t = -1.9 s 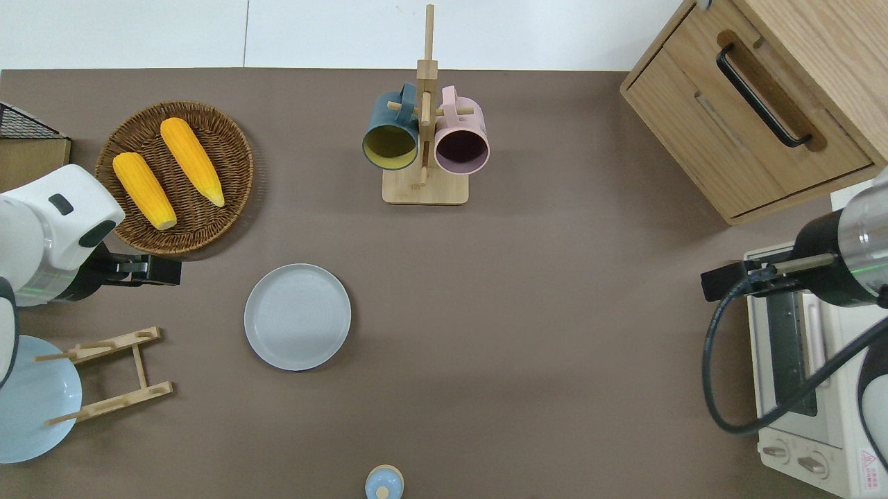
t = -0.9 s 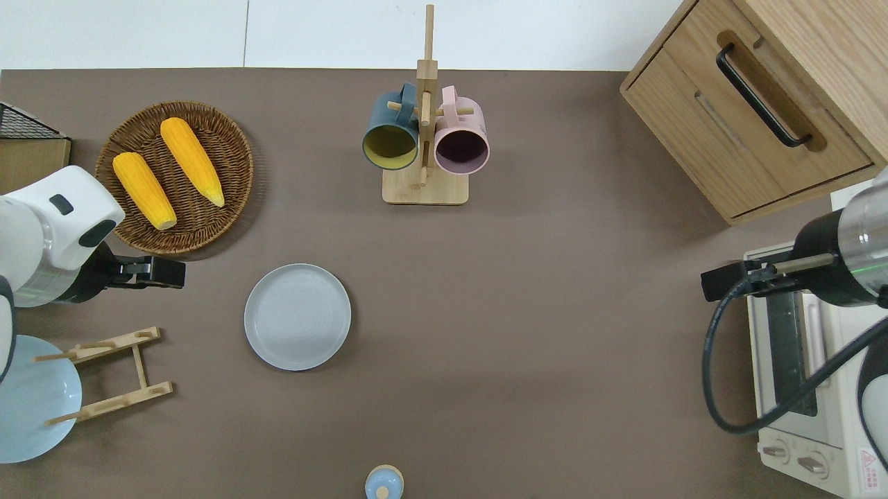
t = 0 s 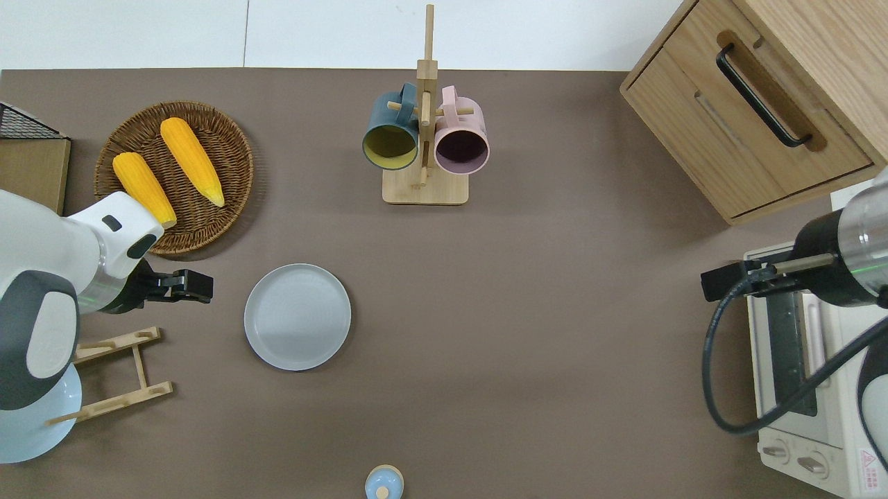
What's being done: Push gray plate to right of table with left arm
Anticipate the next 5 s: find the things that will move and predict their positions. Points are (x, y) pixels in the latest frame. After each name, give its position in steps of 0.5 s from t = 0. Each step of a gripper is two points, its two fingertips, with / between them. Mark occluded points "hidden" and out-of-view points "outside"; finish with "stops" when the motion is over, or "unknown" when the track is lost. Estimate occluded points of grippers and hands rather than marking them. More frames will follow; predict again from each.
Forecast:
gray plate: (298, 317) (298, 317) (298, 317) (298, 317) (294, 320) (300, 320) (328, 321) (384, 320) (443, 315) (491, 311) (522, 310)
robot's left gripper: (207, 296)/(145, 302) (226, 310)/(170, 316) (248, 324)/(197, 330) (265, 326)/(216, 332) (254, 328)/(240, 330) (248, 327)/(246, 327) (282, 331)/(280, 331) (341, 336)/(339, 337) (407, 335)/(405, 336) (454, 332)/(452, 333) (480, 332)/(478, 333)

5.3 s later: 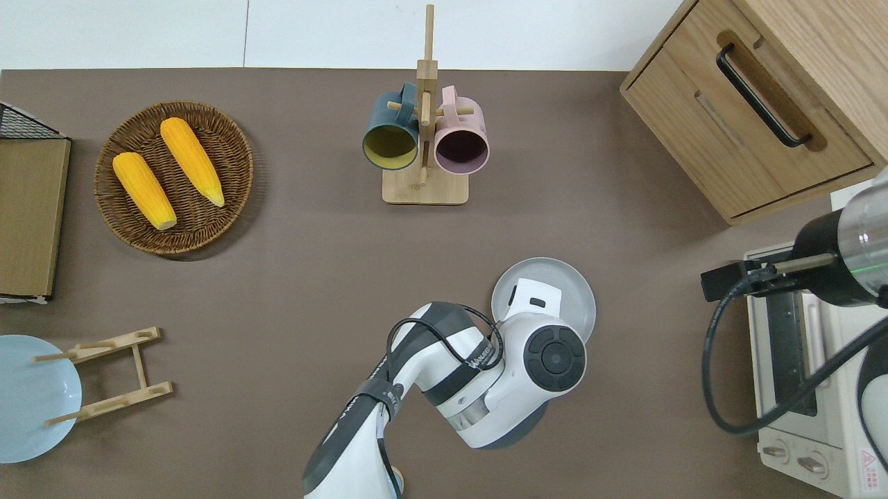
gray plate: (544, 310) (557, 309) (561, 308) (566, 302) stops
robot's left gripper: (503, 334)/(501, 335) (517, 334)/(515, 335) (523, 330)/(507, 340) (531, 319)/(491, 343) (499, 285)/(454, 309) (421, 259)/(367, 278) (327, 239)/(265, 252) (247, 230)/(182, 239) (188, 231)/(122, 235) (169, 234)/(101, 234) (175, 259)/(107, 257)

